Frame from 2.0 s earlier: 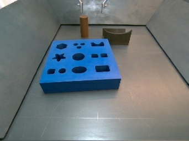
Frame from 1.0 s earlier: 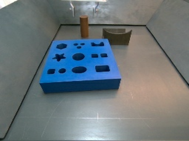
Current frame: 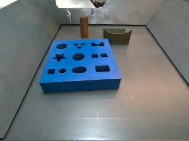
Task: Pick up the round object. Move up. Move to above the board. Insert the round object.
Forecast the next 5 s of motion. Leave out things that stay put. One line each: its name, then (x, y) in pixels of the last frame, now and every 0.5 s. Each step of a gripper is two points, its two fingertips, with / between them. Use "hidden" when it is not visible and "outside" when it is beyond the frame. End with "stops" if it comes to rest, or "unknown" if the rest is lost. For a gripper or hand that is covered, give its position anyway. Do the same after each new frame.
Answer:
brown cylinder: (84, 26) (84, 26) (83, 26) (83, 26) (82, 26) (81, 26) (81, 26) (80, 26) (80, 26) (80, 26) (81, 23)
gripper: (89, 23)/(73, 23) (86, 26)/(76, 26) (84, 26)/(77, 26) (85, 26)/(77, 26) (84, 26)/(77, 26) (84, 26)/(77, 26) (84, 26)/(77, 26) (84, 26)/(77, 26) (84, 26)/(77, 26) (84, 26)/(77, 26) (85, 24)/(78, 24)

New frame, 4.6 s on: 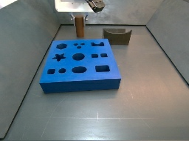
brown cylinder: (80, 26) (81, 22) (81, 13) (81, 4) hidden hidden hidden hidden (91, 12) (90, 16) (87, 23)
gripper: (84, 26)/(77, 26) (86, 22)/(78, 22) (86, 12)/(78, 13) outside outside outside outside outside (100, 8)/(85, 7) (101, 15)/(86, 13) (94, 19)/(80, 18)

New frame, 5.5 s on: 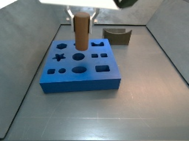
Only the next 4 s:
brown cylinder: (82, 31) (81, 38) (74, 42) (74, 43) (77, 42) (78, 45) (77, 50) stops
gripper: (89, 32)/(77, 31) (89, 39)/(77, 38) (83, 44)/(71, 43) (80, 43)/(68, 43) (84, 43)/(73, 42) (84, 45)/(73, 43) (84, 50)/(73, 49) stops

